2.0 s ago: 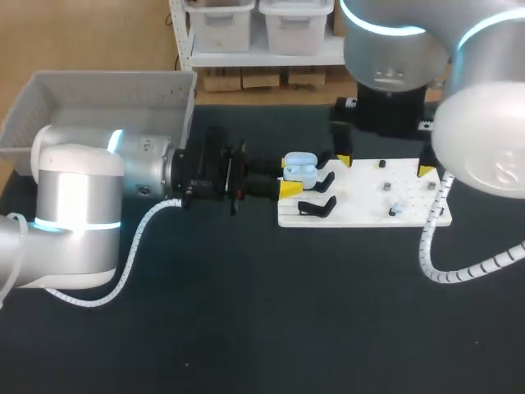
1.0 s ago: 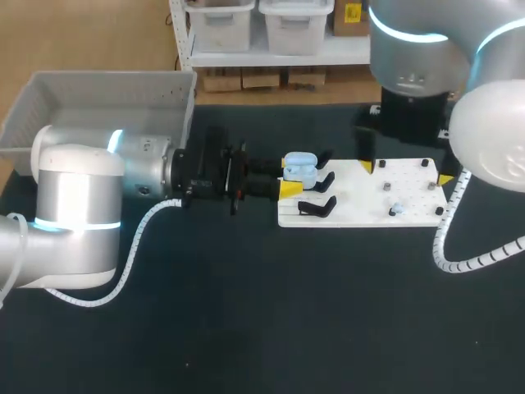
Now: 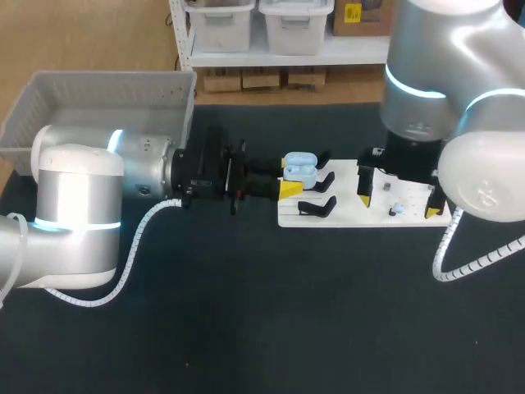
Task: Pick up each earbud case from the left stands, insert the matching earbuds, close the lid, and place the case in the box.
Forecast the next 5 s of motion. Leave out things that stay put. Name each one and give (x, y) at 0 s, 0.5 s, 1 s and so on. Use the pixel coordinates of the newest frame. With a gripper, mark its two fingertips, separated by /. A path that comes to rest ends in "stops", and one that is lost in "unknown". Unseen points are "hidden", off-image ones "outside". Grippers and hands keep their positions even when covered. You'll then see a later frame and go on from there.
light blue earbud: (397, 209) (397, 209) (397, 209) (397, 209) (397, 209) (397, 209) (398, 208) (402, 202) (409, 186) (366, 170) (324, 165)
robot's right gripper: (372, 205)/(426, 215) (388, 212)/(421, 219) (389, 210)/(413, 215) (391, 210)/(410, 215) (391, 212)/(407, 216) (391, 211)/(406, 214) (394, 213)/(403, 215) (399, 208)/(408, 209) (402, 192)/(413, 191) (358, 177)/(369, 175) (320, 171)/(331, 168)

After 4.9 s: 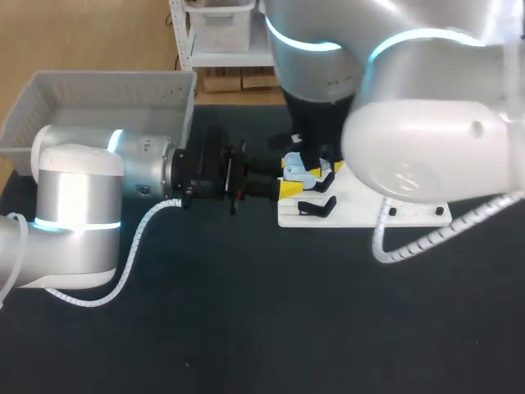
light blue earbud: (325, 165) (321, 163) (314, 160) (306, 158) (299, 159) (296, 161) (294, 161) (293, 161) (293, 162) (294, 162) (294, 167)
robot's right gripper: (322, 172)/(333, 169) (317, 169)/(327, 165) (309, 164)/(319, 160) (302, 162)/(312, 158) (295, 163)/(305, 159) (293, 166)/(303, 161) (292, 168)/(302, 163) stops

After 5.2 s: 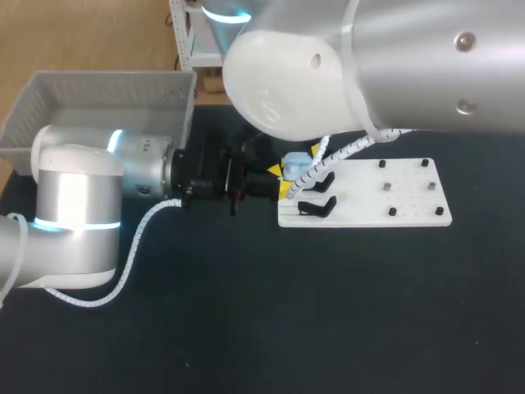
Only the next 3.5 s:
light blue earbud case: (300, 171) (300, 171) (300, 171) (300, 171) (300, 175) (300, 175) (244, 134) (188, 103)
robot's left gripper: (302, 173)/(302, 185) (302, 173)/(302, 185) (302, 173)/(302, 185) (302, 173)/(302, 185) (302, 174)/(302, 185) (302, 173)/(301, 184) (257, 134)/(258, 146) (136, 89)/(142, 99)
robot's right gripper: (284, 171)/(311, 157) (294, 127)/(350, 107) (309, 111)/(365, 107) (312, 142)/(367, 134) (310, 160)/(366, 150) (313, 117)/(374, 113) (341, 112)/(406, 108) (346, 113)/(410, 111)

